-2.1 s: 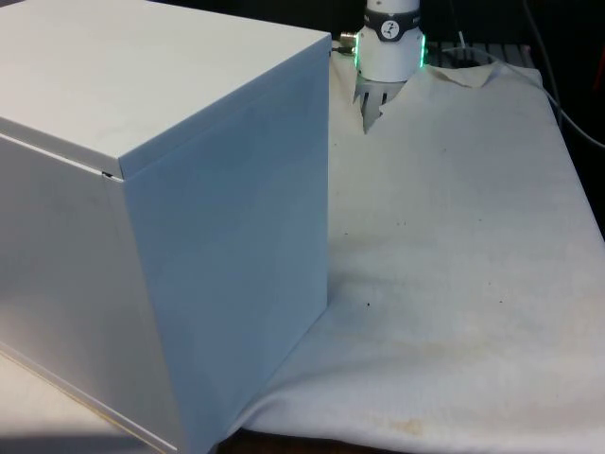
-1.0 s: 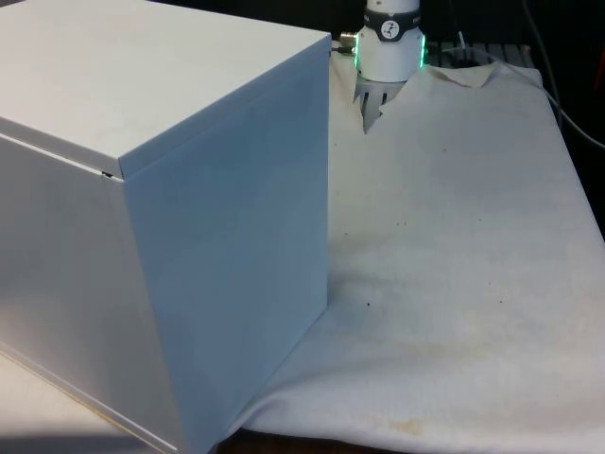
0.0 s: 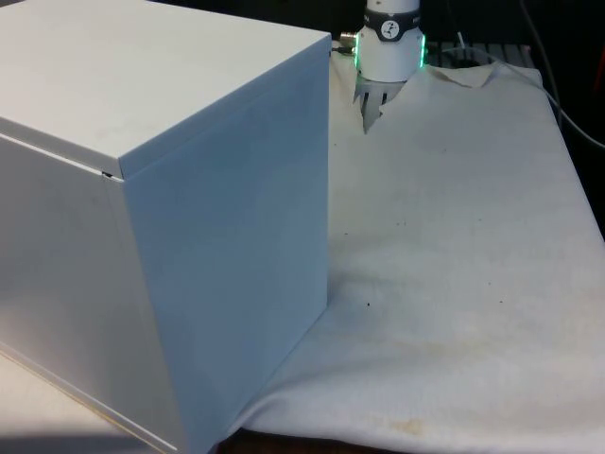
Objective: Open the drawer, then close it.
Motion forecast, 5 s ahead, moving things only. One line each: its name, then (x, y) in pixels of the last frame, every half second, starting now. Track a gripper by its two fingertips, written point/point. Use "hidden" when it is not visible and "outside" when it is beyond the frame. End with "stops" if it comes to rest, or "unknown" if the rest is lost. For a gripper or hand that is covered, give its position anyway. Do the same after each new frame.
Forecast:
black robot gripper: outside (272, 5)/(238, 1) (267, 16)/(233, 8) (261, 26)/(226, 17) (256, 32)/(220, 24) (251, 39)/(213, 31) (246, 46)/(207, 38) (235, 46)/(211, 41) (230, 46)/(214, 43) stops

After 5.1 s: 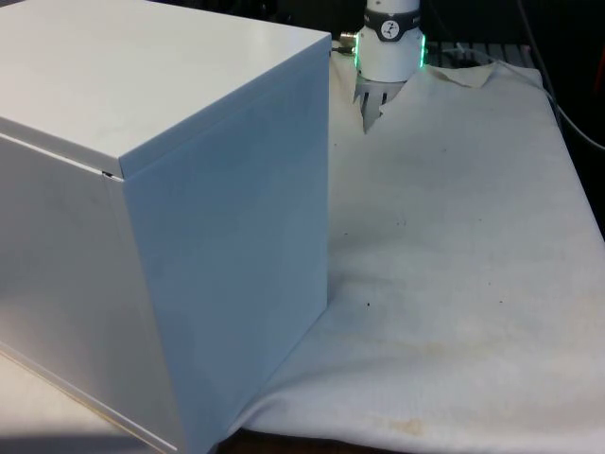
white metal drawer: hidden hidden hidden (163, 85) (169, 82) (180, 79) (191, 78) (197, 76) (215, 67) (229, 64) (231, 60)
black robot gripper: (226, 46)/(216, 44) (220, 45)/(210, 43) (221, 44)/(211, 43) (228, 44)/(219, 42) (239, 42)/(229, 41) (249, 41)/(240, 39) (259, 39)/(250, 37) (264, 37)/(255, 35) (279, 31)/(270, 29) (290, 28)/(281, 26) (293, 23)/(283, 21)

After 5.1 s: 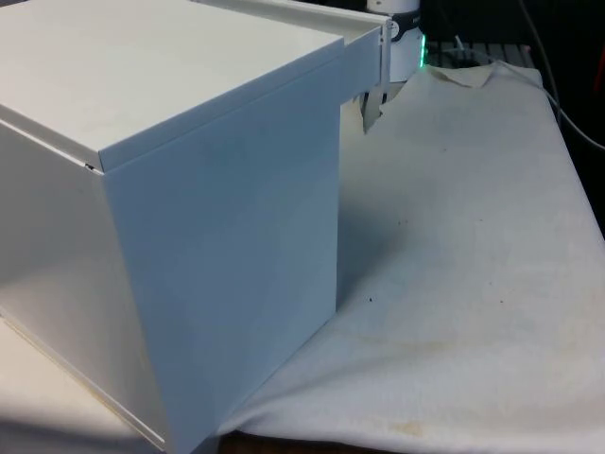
white metal drawer: (232, 59) (241, 56) (251, 53) (258, 52) (265, 50) (271, 48) (268, 53) (265, 79) stops
black robot gripper: (293, 22)/(284, 20) (301, 20)/(292, 19) (309, 19)/(300, 17) (316, 18)/(306, 16) (322, 16)/(312, 14) (327, 15)/(316, 13) (335, 16)/(311, 12) (349, 27)/(311, 18) (359, 32)/(323, 20) (369, 37)/(334, 23) (365, 39)/(333, 26)

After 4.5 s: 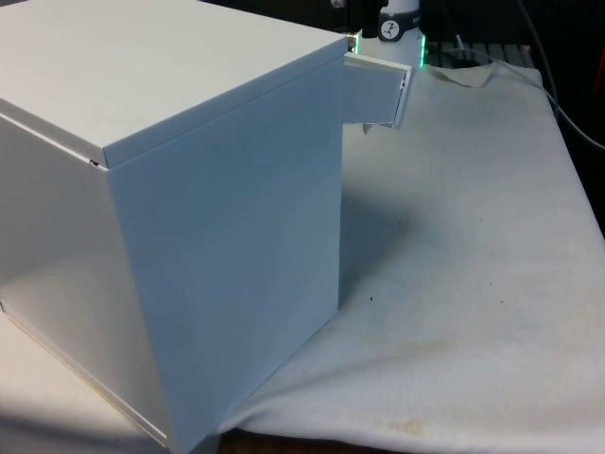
white metal drawer: (265, 79) (265, 79) (265, 79) (265, 79) (265, 79) (265, 79) (265, 79) (265, 79) (264, 79) (261, 78) (256, 67)
black robot gripper: (369, 37)/(334, 23) (365, 39)/(333, 26) (361, 42)/(331, 30) (354, 49)/(324, 37) (346, 57)/(313, 45) (338, 62)/(304, 51) (327, 65)/(298, 56) (316, 65)/(299, 60) (309, 65)/(300, 62) (306, 62)/(297, 60) (304, 43)/(295, 40)

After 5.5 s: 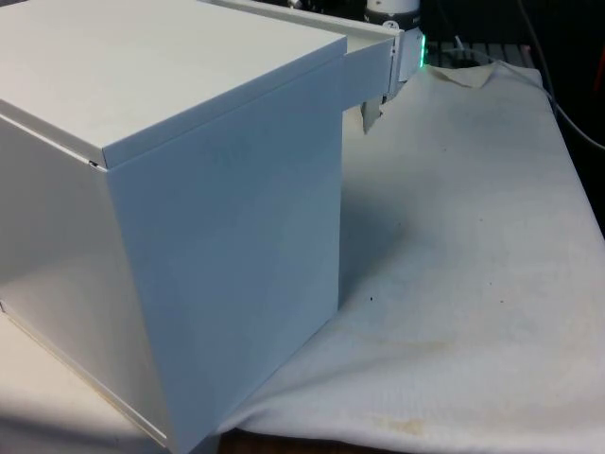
white metal drawer: (249, 61) (239, 60) (220, 65) (194, 75) hidden hidden hidden hidden hidden hidden hidden
black robot gripper: (301, 32)/(291, 29) (295, 26)/(286, 23) (280, 28)/(270, 25) (257, 35)/(247, 32) (250, 35)/(231, 29) (247, 33)/(217, 25) (265, 28)/(235, 19) (289, 22)/(262, 13) (315, 16)/(290, 8) (339, 12)/(313, 7) (346, 13)/(320, 8)

